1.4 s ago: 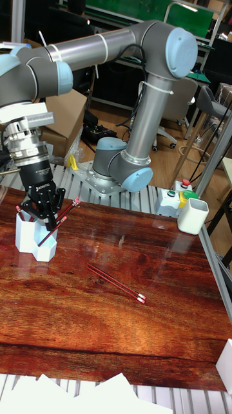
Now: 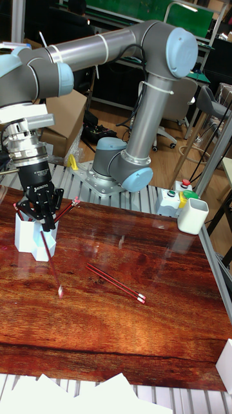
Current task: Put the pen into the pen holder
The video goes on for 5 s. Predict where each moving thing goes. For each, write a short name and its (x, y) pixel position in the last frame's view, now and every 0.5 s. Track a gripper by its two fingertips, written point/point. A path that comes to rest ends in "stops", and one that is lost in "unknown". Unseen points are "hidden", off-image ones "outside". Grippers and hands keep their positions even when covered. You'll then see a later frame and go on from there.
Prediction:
red pencil with pink eraser: (51, 264) (30, 281) (8, 298) (5, 302) (2, 306) (1, 309) stops
black two-finger gripper: (46, 231)/(53, 229) (43, 230)/(50, 228) (40, 230)/(47, 227) (33, 230)/(39, 229) (26, 231)/(31, 231) (17, 229)/(21, 230) (11, 225)/(14, 227) (12, 227)/(15, 228) (22, 230)/(25, 232) (32, 233)/(35, 235) (25, 240)/(28, 242)

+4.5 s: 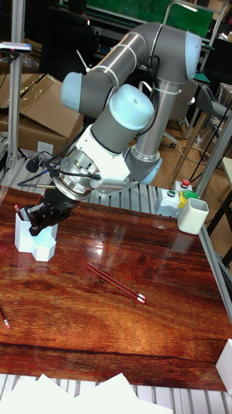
black two-finger gripper: (32, 233)/(35, 235) (25, 240)/(28, 242) (17, 246)/(20, 248) (10, 248)/(13, 250) (3, 247)/(7, 249) (1, 247)/(3, 249) (0, 246)/(1, 248) (0, 252)/(0, 254) (0, 258)/(0, 260) (0, 260)/(0, 262) (0, 263)/(0, 264)

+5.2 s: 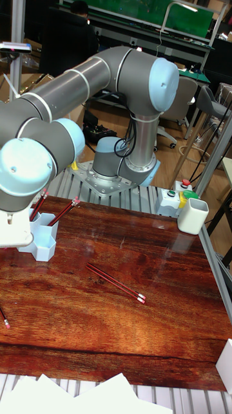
black two-finger gripper: (0, 263)/(0, 264) (0, 274)/(0, 274) (0, 279)/(0, 279) (0, 282)/(0, 281) (0, 283)/(0, 282) (0, 285)/(0, 284) (0, 293)/(3, 292) (0, 302)/(5, 300) (0, 307)/(5, 305) (0, 309)/(4, 307) (0, 309)/(2, 308)

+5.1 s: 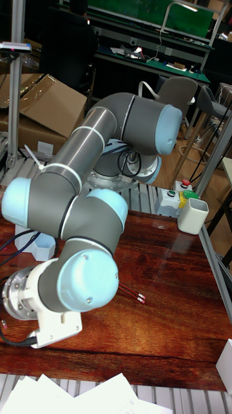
red pencil with pink eraser: (0, 310) (1, 298) (3, 283) (5, 267) (14, 260) (21, 246) (28, 224) (34, 206) (41, 177) (45, 161) (46, 162)
black two-finger gripper: (0, 309)/(2, 308) (0, 297)/(3, 296) (1, 282)/(5, 281) (2, 266)/(6, 266) (11, 260)/(15, 259) (18, 246)/(23, 246) (25, 224)/(31, 224) (32, 206)/(37, 206) (40, 177)/(45, 176) (45, 160)/(50, 159) (45, 160)/(51, 159)

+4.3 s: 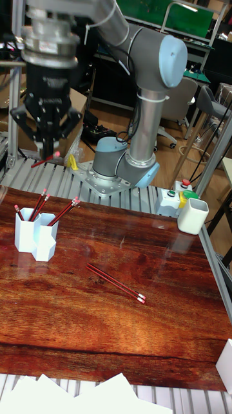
red pencil with pink eraser: (45, 160) (46, 162) (46, 163) (40, 167) (36, 171) (33, 173) (30, 176) (30, 183) (30, 193) (29, 200) (29, 206)
black two-finger gripper: (45, 160)/(50, 159) (45, 160)/(50, 159) (45, 160)/(51, 159) (38, 165)/(44, 164) (33, 168)/(40, 167) (30, 171)/(37, 170) (27, 173)/(34, 172) (26, 180)/(33, 180) (27, 189)/(34, 189) (27, 196)/(34, 196) (26, 200)/(34, 200)

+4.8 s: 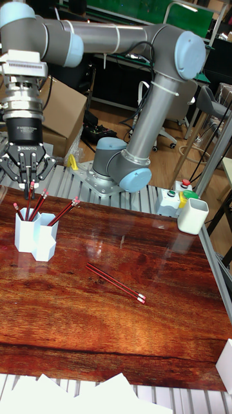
red pencil with pink eraser: (29, 203) (30, 211) (31, 218) (32, 224) stops
black two-finger gripper: (26, 199)/(33, 199) (26, 201)/(35, 200) (26, 202)/(36, 201) (25, 202)/(36, 201) (21, 197)/(31, 197) (21, 183)/(27, 184) (23, 174)/(27, 175) (30, 174)/(34, 175) (37, 173)/(41, 174) (57, 180)/(60, 181) (95, 196)/(98, 198)

